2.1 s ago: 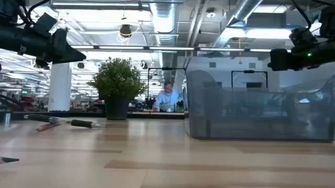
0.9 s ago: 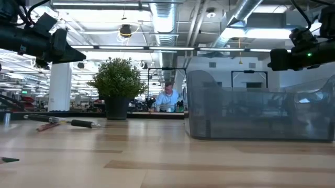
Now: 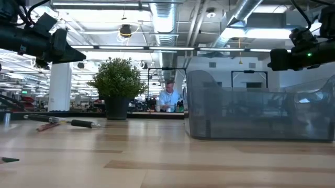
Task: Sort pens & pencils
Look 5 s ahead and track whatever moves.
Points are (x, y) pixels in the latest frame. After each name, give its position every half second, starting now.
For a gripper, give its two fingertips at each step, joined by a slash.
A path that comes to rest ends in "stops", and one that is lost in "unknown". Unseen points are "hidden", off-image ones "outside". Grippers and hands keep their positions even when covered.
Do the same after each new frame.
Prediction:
robot's right gripper: (267, 65)/(272, 65) (267, 65)/(272, 65) (267, 65)/(272, 65) (266, 65)/(272, 65) (259, 47)/(262, 49) outside/(247, 2) outside outside outside outside outside

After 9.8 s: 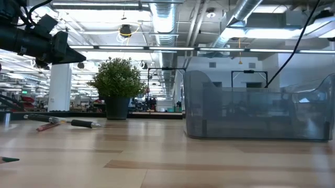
robot's right gripper: outside outside outside outside outside outside outside outside (322, 46)/(325, 51) (215, 42)/(221, 48) (199, 70)/(202, 72)

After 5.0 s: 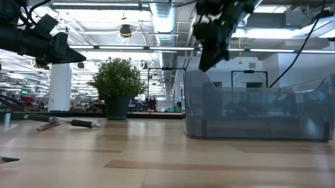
black pencil: hidden hidden hidden hidden hidden (215, 123) (212, 123) (211, 123) (209, 123) (208, 123) (206, 122)
robot's right gripper: (199, 70)/(202, 72) (193, 87)/(194, 87) (194, 86)/(195, 86) (188, 83)/(188, 83) (201, 105)/(200, 103) (209, 123)/(205, 120) (208, 122)/(205, 121) (210, 129)/(206, 128) (209, 130)/(207, 129) (208, 129)/(207, 129) (206, 129)/(206, 129)

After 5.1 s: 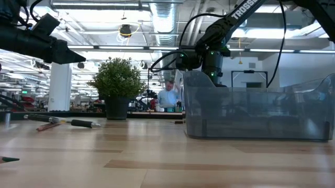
black pencil: (206, 122) (207, 113) (208, 91) (220, 66) (237, 57) (241, 77) (246, 118) (237, 120) (238, 120) (238, 121) (236, 129)
robot's right gripper: (206, 129)/(205, 129) (204, 113)/(204, 113) (210, 90)/(209, 90) (227, 66)/(225, 67) (244, 60)/(241, 60) (249, 80)/(246, 79) (249, 118)/(245, 117) (242, 121)/(237, 120) stops

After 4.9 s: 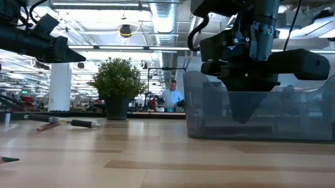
robot's left gripper: (83, 61)/(85, 61) (83, 61)/(85, 61) (83, 61)/(85, 61) (83, 61)/(85, 61) (83, 61)/(85, 61) (83, 61)/(88, 59) (77, 73)/(73, 66) (69, 83)/(62, 73) (64, 97)/(54, 91) (50, 116)/(36, 113) (51, 121)/(38, 120)
robot's right gripper: (242, 122)/(235, 120) (245, 107)/(240, 106) (206, 52)/(204, 53) (206, 27)/(206, 28) (227, 43)/(228, 44) (228, 49)/(229, 50) (228, 49)/(229, 49) (226, 47)/(227, 47) stops

